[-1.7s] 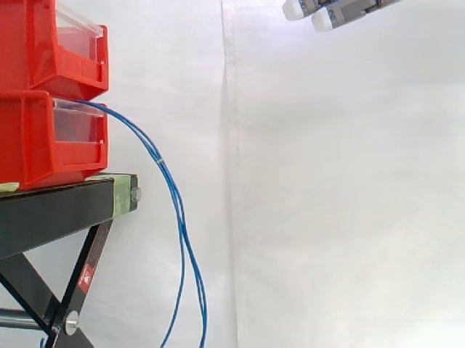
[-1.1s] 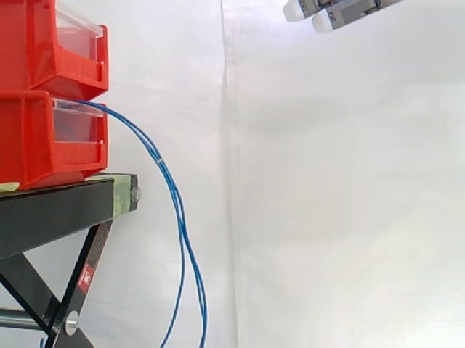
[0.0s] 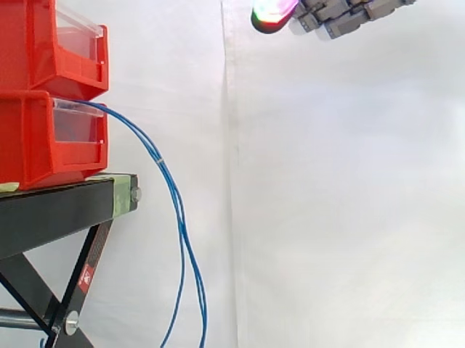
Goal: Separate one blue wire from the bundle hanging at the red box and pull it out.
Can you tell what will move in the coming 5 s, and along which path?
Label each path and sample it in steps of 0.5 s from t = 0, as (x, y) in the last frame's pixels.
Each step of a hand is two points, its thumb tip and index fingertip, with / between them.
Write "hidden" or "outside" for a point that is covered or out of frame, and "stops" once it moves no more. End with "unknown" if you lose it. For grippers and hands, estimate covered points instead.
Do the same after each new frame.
blue wire bundle: (179, 212) (179, 212) (179, 212) (179, 212) (179, 212) (179, 212) (179, 212) (172, 212) (167, 213) (179, 212) (177, 213)
five-fingered robot hand: (294, 0)/(267, 17) (279, 45)/(253, 84) (265, 91)/(238, 151) (233, 107)/(209, 165) (206, 112)/(185, 165) (187, 123)/(170, 165) (179, 144)/(169, 170) (155, 129)/(150, 154) (150, 131)/(145, 155) (158, 156)/(153, 181) (139, 157)/(132, 188)

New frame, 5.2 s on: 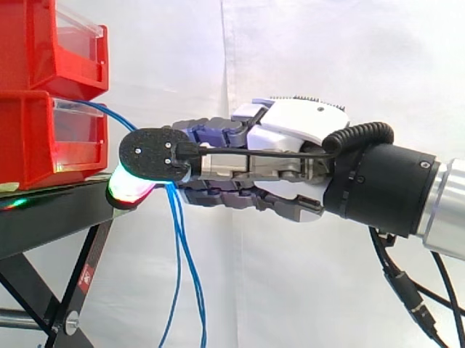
blue wire bundle: (177, 213) (175, 214) (176, 212) (175, 212) (175, 212) (176, 212) (188, 207) (195, 207) (185, 219) (189, 229) (186, 221)
five-fingered robot hand: (131, 158)/(124, 191) (139, 164)/(129, 199) (148, 141)/(135, 178) (148, 141)/(136, 178) (147, 144)/(135, 178) (146, 147)/(134, 178) (146, 135)/(135, 164) (150, 131)/(136, 160) (160, 157)/(141, 188) (163, 175)/(144, 205) (163, 160)/(140, 191)

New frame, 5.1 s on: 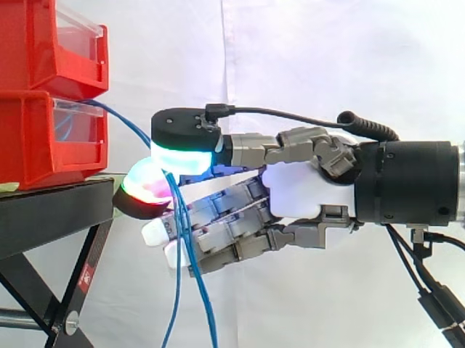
blue wire bundle: (185, 219) (197, 224) (214, 225) (236, 213) (257, 189) (278, 162) (293, 150) (302, 149) (308, 141) (311, 127) (324, 127)
five-fingered robot hand: (163, 156)/(139, 187) (166, 159)/(143, 192) (168, 161)/(146, 195) (170, 150)/(149, 185) (177, 117)/(156, 152) (188, 75)/(171, 112) (193, 64)/(178, 103) (193, 73)/(180, 111) (195, 66)/(182, 105) (200, 46)/(188, 85) (212, 57)/(202, 93)

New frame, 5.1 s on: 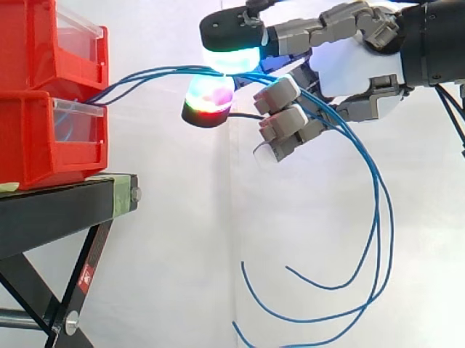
blue wire bundle: (327, 128) (319, 120) (315, 121) (312, 122) (313, 122) (311, 120) (310, 120) (309, 121) (306, 124) (304, 127) (316, 126)
five-fingered robot hand: (215, 61)/(206, 96) (211, 49)/(202, 84) (213, 50)/(205, 85) (214, 45)/(206, 84) (211, 36)/(206, 84) (210, 40)/(204, 82) (210, 43)/(203, 80) (211, 46)/(203, 79) (212, 51)/(205, 82) (214, 56)/(206, 84) (214, 55)/(206, 83)

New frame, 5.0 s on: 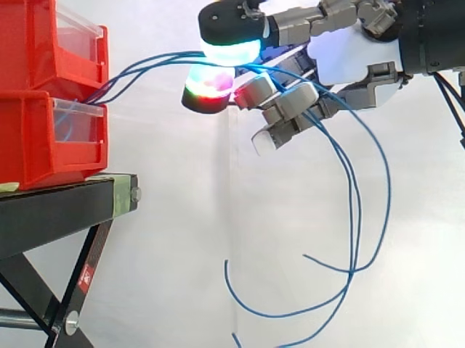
blue wire bundle: (316, 126) (328, 119) (325, 118) (324, 118) (323, 118) (322, 117) (321, 117) (318, 118) stops
five-fingered robot hand: (214, 55)/(206, 83) (215, 56)/(206, 82) (216, 43)/(206, 82) (213, 27)/(207, 83) (212, 30)/(207, 82) (212, 36)/(207, 81) (212, 43)/(207, 80) (212, 45)/(207, 80) (213, 45)/(208, 80) (212, 40)/(207, 80) (210, 35)/(207, 80)

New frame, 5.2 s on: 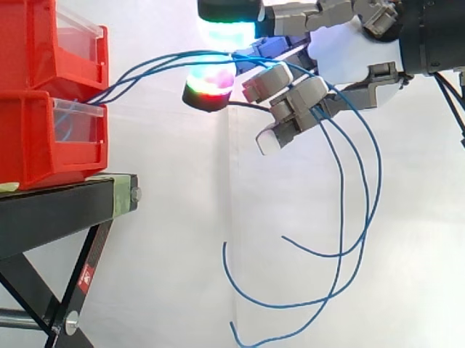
blue wire bundle: (316, 119) (315, 120) (322, 121) (326, 122) (320, 123) (316, 123) (314, 123) stops
five-fingered robot hand: (210, 33)/(207, 80) (210, 38)/(206, 78) (211, 41)/(208, 81) (212, 40)/(210, 84) (214, 32)/(210, 84) (214, 38)/(210, 84) (214, 41)/(210, 83) (215, 44)/(210, 82) (215, 47)/(210, 82) (216, 50)/(211, 84) (216, 52)/(212, 86)

